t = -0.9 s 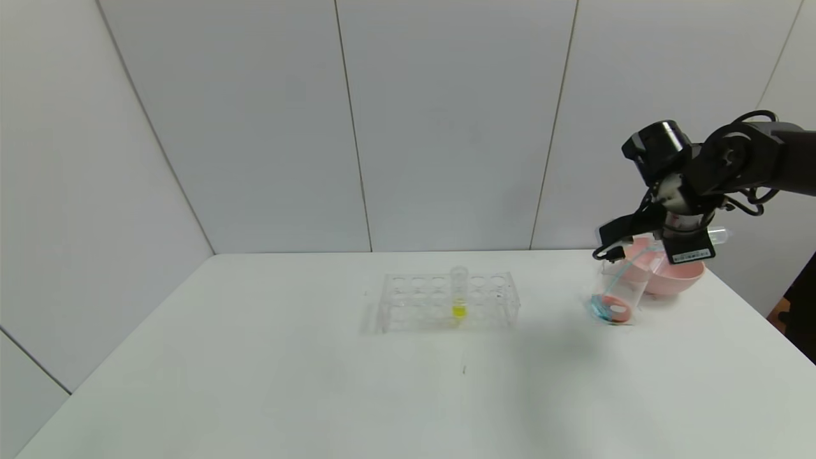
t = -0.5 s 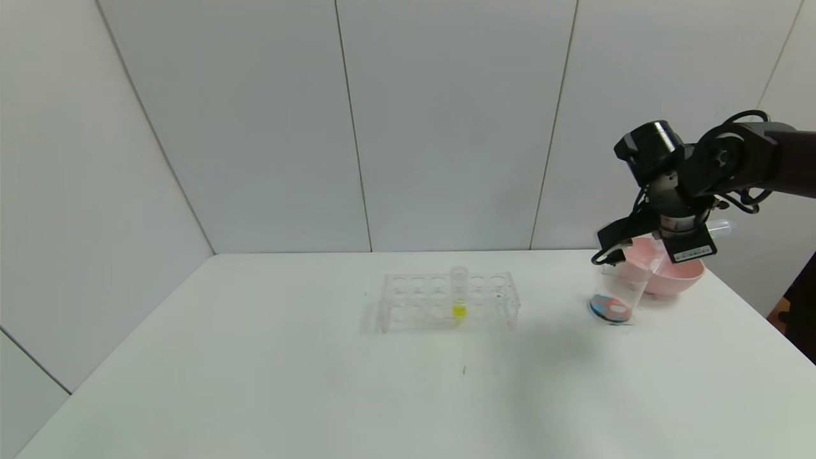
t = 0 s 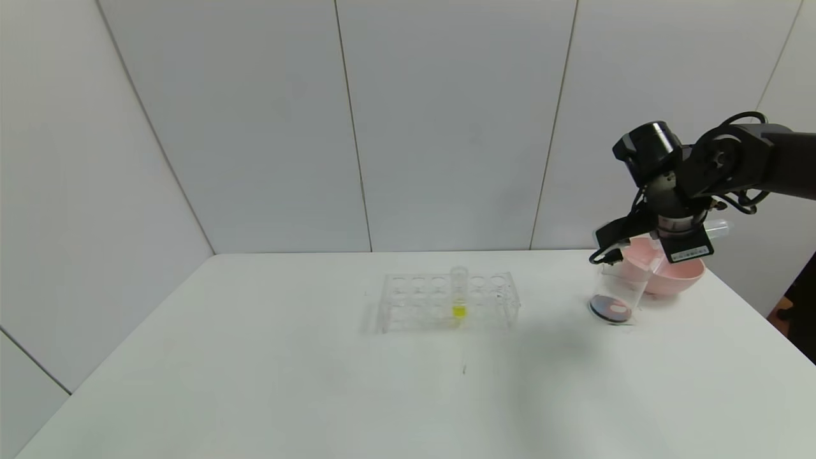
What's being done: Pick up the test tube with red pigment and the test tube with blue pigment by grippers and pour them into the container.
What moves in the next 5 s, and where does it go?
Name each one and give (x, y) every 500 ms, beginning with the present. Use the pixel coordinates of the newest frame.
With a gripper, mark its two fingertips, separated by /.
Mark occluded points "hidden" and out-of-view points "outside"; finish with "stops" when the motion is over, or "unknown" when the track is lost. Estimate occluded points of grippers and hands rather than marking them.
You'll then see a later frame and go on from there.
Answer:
clear test tube for blue pigment: (689, 232) (667, 231) (653, 240) (646, 230) (657, 224) (672, 224) (687, 223) (683, 227) (672, 235) (662, 257) (657, 268)
robot's right gripper: (679, 242)/(672, 229) (665, 239)/(662, 225) (641, 238)/(647, 226) (639, 218)/(652, 213) (659, 212)/(675, 212) (669, 220)/(685, 220) (691, 209)/(706, 210) (688, 210)/(702, 211) (677, 220)/(690, 221) (666, 222)/(694, 225) (654, 221)/(696, 224)

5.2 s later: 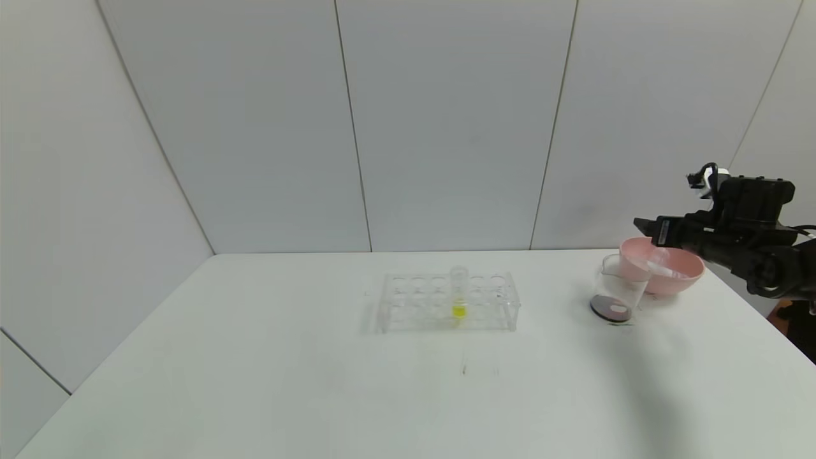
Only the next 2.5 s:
robot's right gripper: (639, 220)/(683, 223) (612, 206)/(663, 206) (700, 174)/(768, 172) outside outside outside

